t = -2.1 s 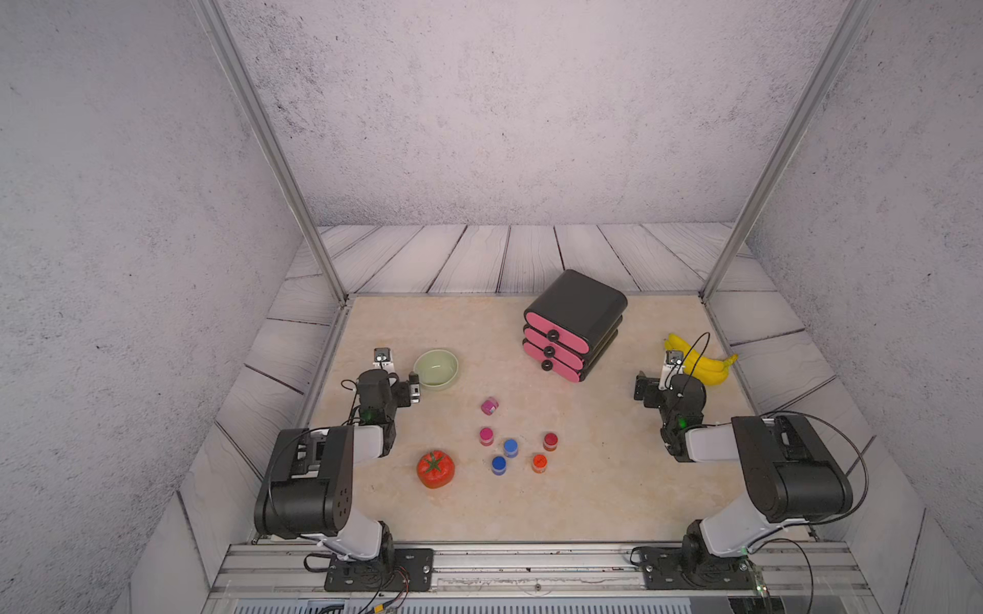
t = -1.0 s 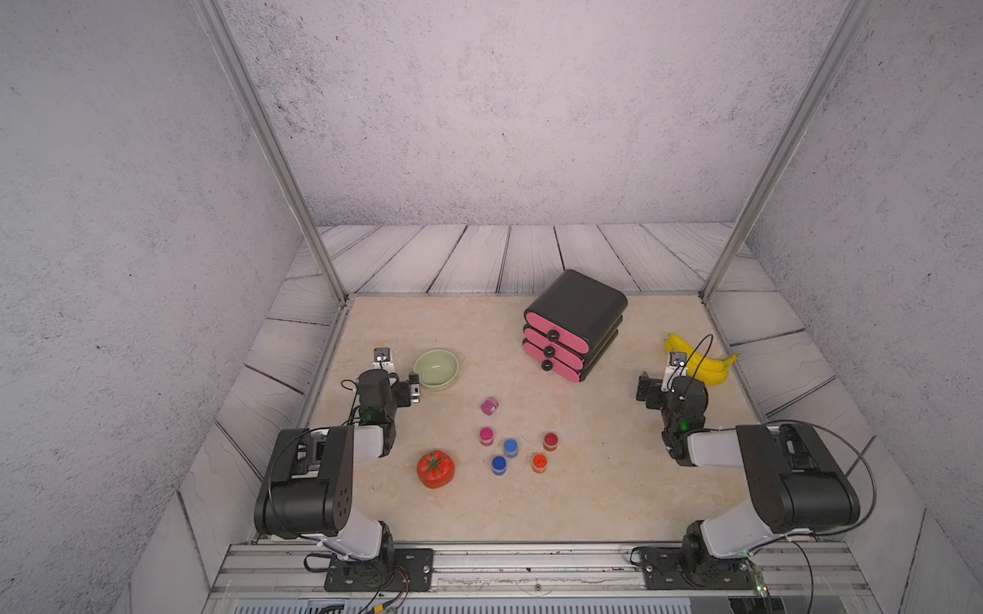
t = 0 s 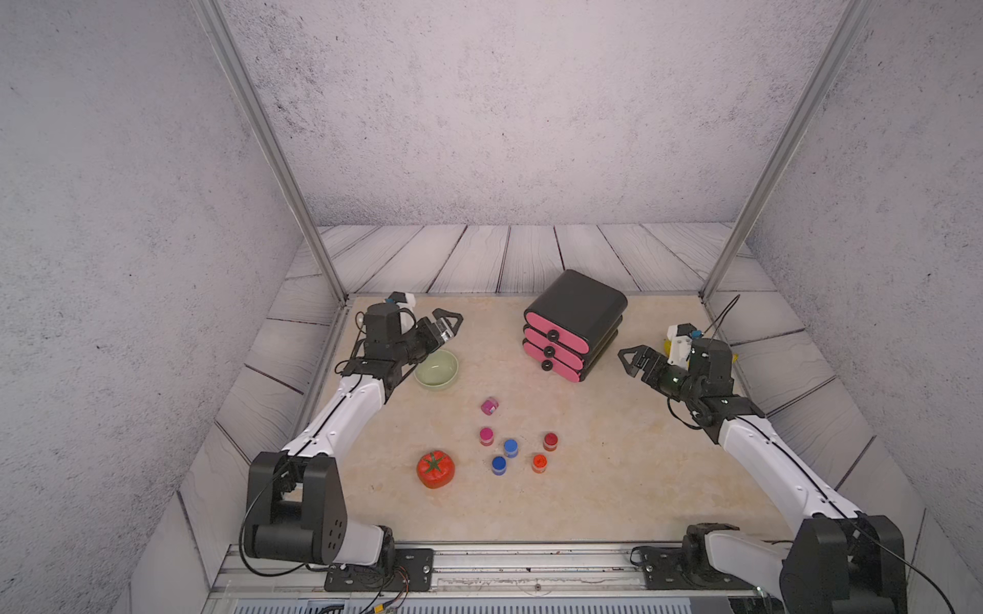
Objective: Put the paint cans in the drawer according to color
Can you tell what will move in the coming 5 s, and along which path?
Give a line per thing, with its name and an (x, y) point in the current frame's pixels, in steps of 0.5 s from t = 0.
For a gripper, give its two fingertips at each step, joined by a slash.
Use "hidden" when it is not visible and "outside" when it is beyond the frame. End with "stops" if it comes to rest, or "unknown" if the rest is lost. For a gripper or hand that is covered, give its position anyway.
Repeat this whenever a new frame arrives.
pink drawer with black knob: (567, 319) (567, 319) (568, 319) (570, 319) (570, 321) (561, 338) stops
robot's left gripper: (439, 336)/(461, 317) (511, 348)/(530, 336) (541, 348)/(557, 337) (551, 339)/(561, 332) (554, 340)/(562, 333) (540, 363)/(553, 353) (492, 347)/(516, 345) (420, 403)/(461, 398) stops
robot's right gripper: (619, 353)/(645, 368) (616, 361)/(640, 380) (614, 361)/(639, 378) (614, 359)/(639, 376) (615, 359)/(640, 375) (615, 358)/(641, 374) (593, 371)/(613, 376) (546, 439)/(575, 428) (537, 442)/(562, 432) (541, 445)/(558, 438) (542, 441)/(555, 436)

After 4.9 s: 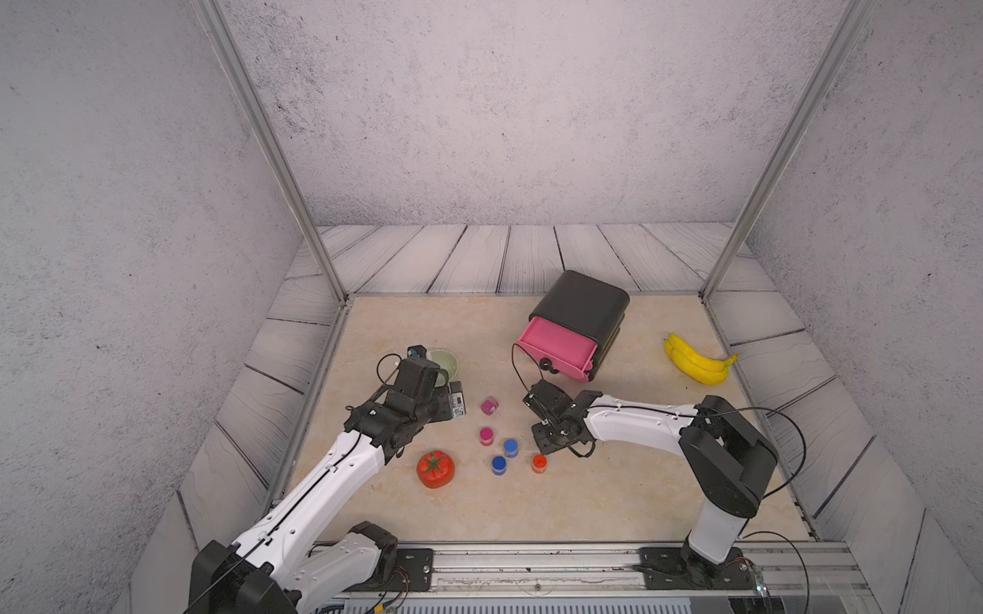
robot's left gripper: (420, 400)/(461, 394) (434, 397)/(472, 390) (442, 397)/(479, 389) (442, 398)/(478, 390) (445, 401)/(480, 394) (466, 411)/(490, 411) (477, 406)/(496, 415) (484, 406)/(498, 413) (486, 408)/(499, 415) (488, 387)/(500, 391) (532, 338)/(544, 340)
robot's right gripper: (542, 441)/(554, 436) (553, 374)/(567, 371) (548, 329)/(561, 328) (533, 331)/(547, 330) (544, 341)/(566, 338) (600, 409)/(623, 411) (595, 400)/(619, 403) stops

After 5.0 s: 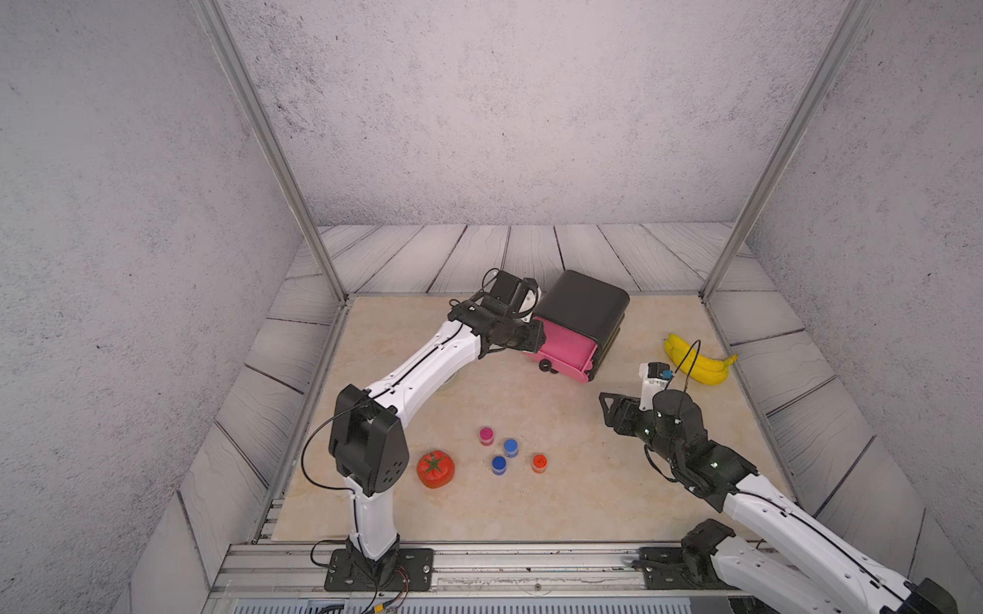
robot's left gripper: (532, 338)/(544, 340) (548, 339)/(563, 346) (535, 326)/(558, 336) (460, 355)/(499, 369) (462, 354)/(501, 365) (493, 353)/(527, 363) (547, 337)/(567, 344) (547, 346)/(565, 354) (550, 351)/(562, 357) (546, 327)/(559, 333) (466, 404)/(480, 408)
robot's right gripper: (601, 395)/(623, 399) (604, 395)/(627, 399) (602, 395)/(625, 398) (586, 397)/(605, 397) (583, 398)/(601, 397) (587, 395)/(605, 395) (607, 387)/(627, 392) (610, 388)/(631, 394) (613, 390)/(634, 396) (612, 391)/(632, 396) (571, 417)/(589, 416)

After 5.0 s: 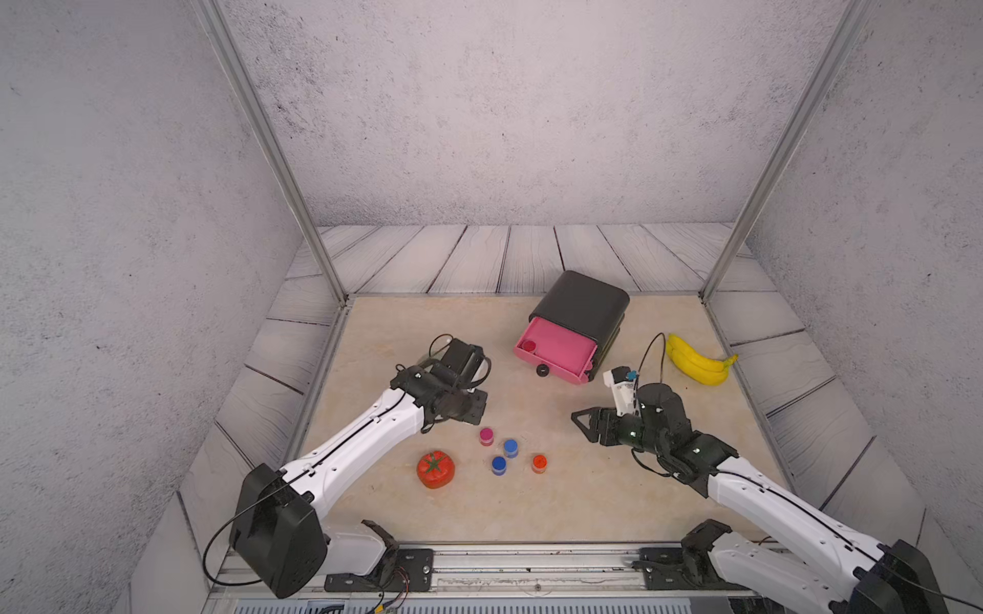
orange-red paint can: (539, 462) (539, 462) (539, 462) hidden hidden hidden hidden hidden (551, 356) (553, 356) (560, 343)
robot's left gripper: (466, 404)/(480, 408) (457, 430)/(471, 431) (456, 432)/(474, 433) (447, 394)/(479, 395) (433, 394)/(467, 396) (433, 379)/(468, 382) (457, 385)/(489, 384) (470, 398)/(498, 392) (490, 395)/(513, 387) (528, 384)/(536, 375) (540, 363)/(545, 357)
robot's right gripper: (571, 417)/(589, 416) (543, 453)/(564, 444) (537, 467)/(560, 454) (530, 469)/(551, 454) (530, 469)/(545, 457) (540, 454)/(550, 446) (564, 337)/(577, 335) (549, 349)/(564, 345) (548, 342)/(567, 338) (623, 413)/(640, 419) (628, 406)/(644, 413)

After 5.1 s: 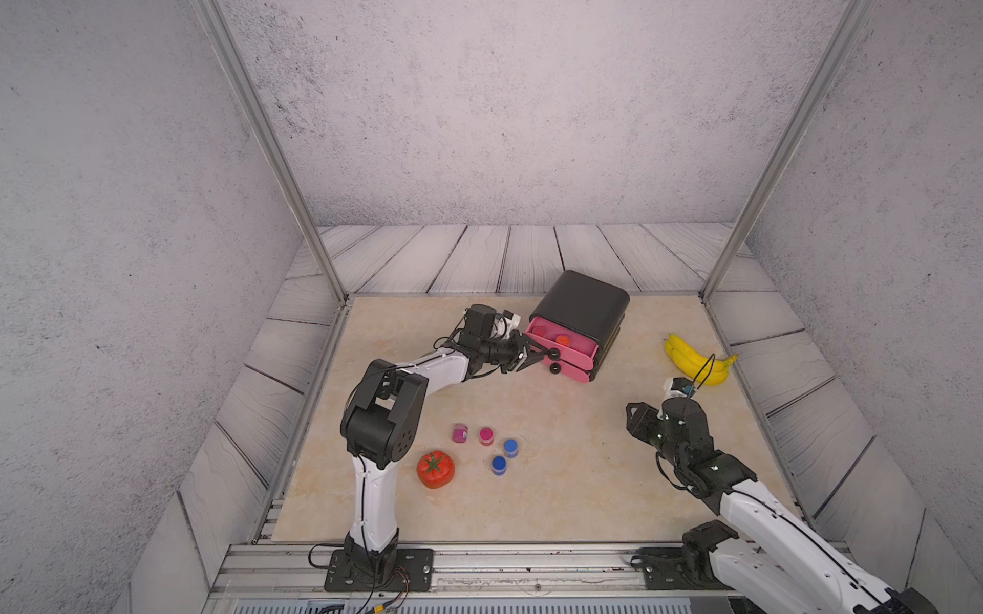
pink drawer with black knob: (570, 338) (570, 338) (570, 338) (570, 338) (570, 338) (573, 338) (569, 345) (564, 356) (560, 363) stops
robot's left gripper: (544, 356)/(548, 351) (551, 339)/(556, 334) (549, 343)/(555, 336) (543, 358)/(550, 346) (553, 360)/(560, 348) (559, 357)/(564, 348) (559, 358)/(564, 350) (546, 383)/(552, 375) (516, 377)/(532, 369) (427, 389)/(467, 389) (412, 403)/(453, 400)
robot's right gripper: (628, 405)/(644, 413) (629, 406)/(645, 414) (628, 403)/(643, 411) (624, 400)/(638, 408) (623, 400)/(637, 407) (624, 399)/(639, 407) (626, 398)/(640, 406) (627, 400)/(642, 408) (619, 396)/(637, 404) (547, 410)/(564, 409) (522, 457)/(538, 441)

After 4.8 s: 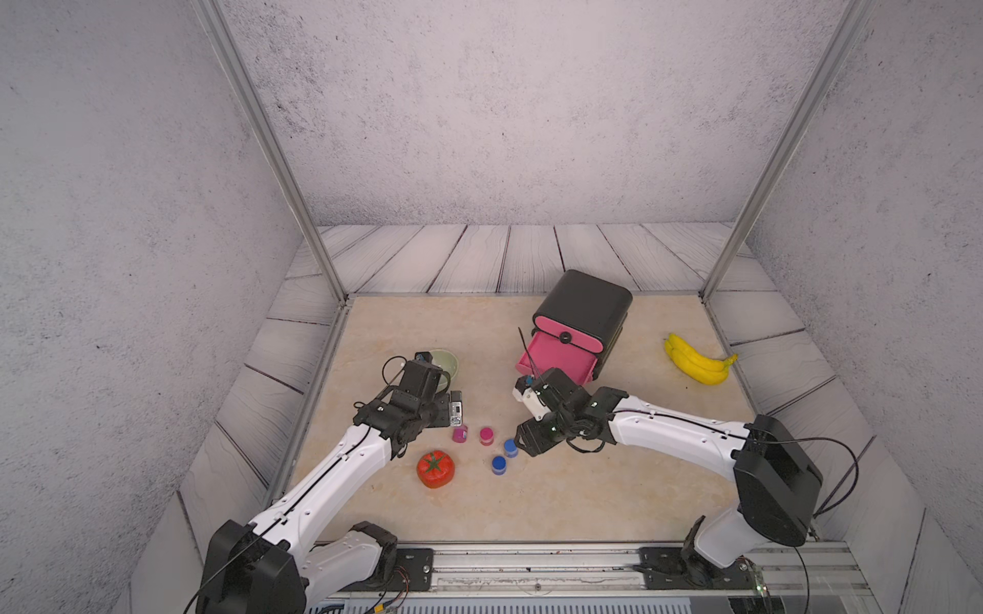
light blue paint can: (510, 447) (510, 447) hidden hidden hidden hidden hidden (534, 364) stops
robot's left gripper: (417, 407)/(457, 404) (410, 403)/(451, 398) (406, 404)/(448, 399) (405, 404)/(447, 399) (417, 402)/(457, 398) (424, 402)/(463, 398) (430, 401)/(469, 397) (467, 419)/(498, 411) (476, 452)/(503, 451) (483, 463)/(509, 466) (493, 464)/(510, 468)
robot's right gripper: (515, 444)/(534, 432) (517, 468)/(529, 447) (504, 460)/(514, 443) (504, 454)/(511, 442) (531, 387)/(541, 378) (532, 356)/(543, 351) (531, 355)/(552, 346) (590, 405)/(614, 404) (602, 432)/(625, 435) stops

